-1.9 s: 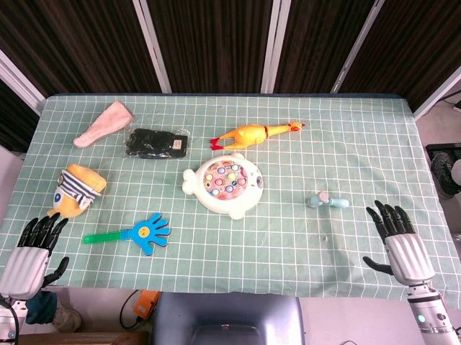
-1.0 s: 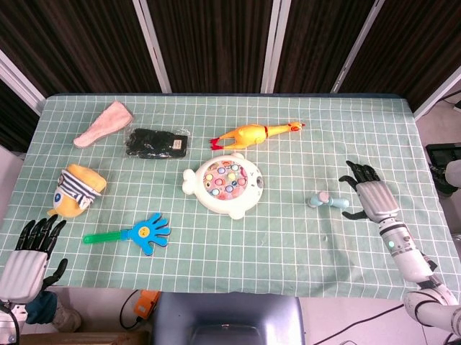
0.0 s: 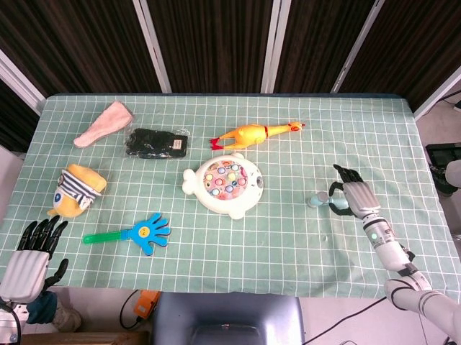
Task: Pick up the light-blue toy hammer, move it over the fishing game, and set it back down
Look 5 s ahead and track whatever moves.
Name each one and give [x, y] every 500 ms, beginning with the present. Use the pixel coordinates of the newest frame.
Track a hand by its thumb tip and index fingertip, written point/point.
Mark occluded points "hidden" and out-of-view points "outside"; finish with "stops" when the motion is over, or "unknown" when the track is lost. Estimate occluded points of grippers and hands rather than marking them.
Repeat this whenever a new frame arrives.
light-blue toy hammer: [327, 201] [326, 201] [326, 201] [326, 201] [325, 200] [323, 198] [322, 185] [308, 168] [265, 163] [236, 166] [233, 169]
left robot hand: [66, 259]/[67, 221] [67, 260]/[67, 222] [66, 260]/[66, 222] [66, 260]/[66, 222] [65, 260]/[65, 222] [65, 260]/[65, 222] [65, 259]/[65, 221] [65, 259]/[66, 221] [60, 257]/[59, 219] [56, 257]/[54, 218] [56, 258]/[54, 219]
right robot hand: [330, 203]/[330, 196] [326, 204]/[327, 195] [323, 203]/[326, 195] [323, 203]/[326, 195] [322, 203]/[326, 195] [319, 202]/[325, 195] [319, 189]/[325, 184] [307, 173]/[311, 166] [265, 168]/[268, 159] [239, 172]/[239, 162] [236, 176]/[236, 166]

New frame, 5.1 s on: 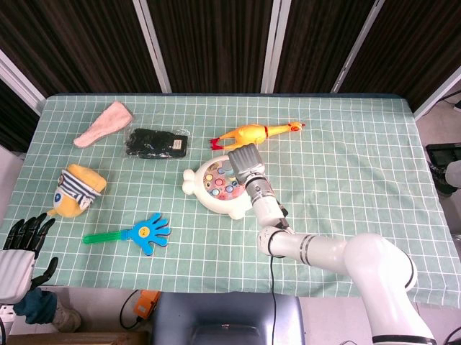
light-blue toy hammer: [233, 170] [235, 170] [251, 168] [249, 172] [249, 174] [262, 173] [305, 188] [313, 196] [315, 197] [318, 198] [321, 197]
left robot hand: [56, 258]/[54, 219] [55, 258]/[53, 219] [59, 258]/[58, 220] [60, 258]/[59, 219] [60, 257]/[60, 219] [62, 258]/[61, 219] [65, 257]/[66, 219] stops
right robot hand: [236, 176]/[236, 166] [237, 176]/[237, 166] [253, 175]/[253, 164] [252, 179]/[251, 169] [251, 180]/[251, 170] [263, 180]/[263, 169] [305, 193]/[306, 184] [311, 201]/[313, 193] [312, 201]/[316, 194] [315, 202]/[319, 195] [317, 200]/[323, 194]

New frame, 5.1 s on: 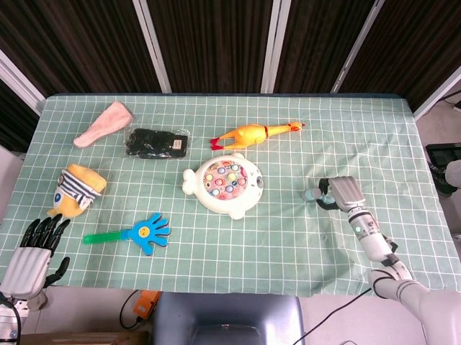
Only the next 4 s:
light-blue toy hammer: [321, 196] [322, 198] [324, 196] [325, 196] [324, 197] [324, 193] [323, 188] stops
right robot hand: [318, 200]/[323, 193] [318, 201]/[323, 194] [321, 201]/[325, 193] [323, 201]/[328, 192] [325, 201]/[330, 192] [326, 199]/[330, 188] [323, 192]/[329, 184] [325, 192]/[330, 181] [332, 196]/[332, 172]

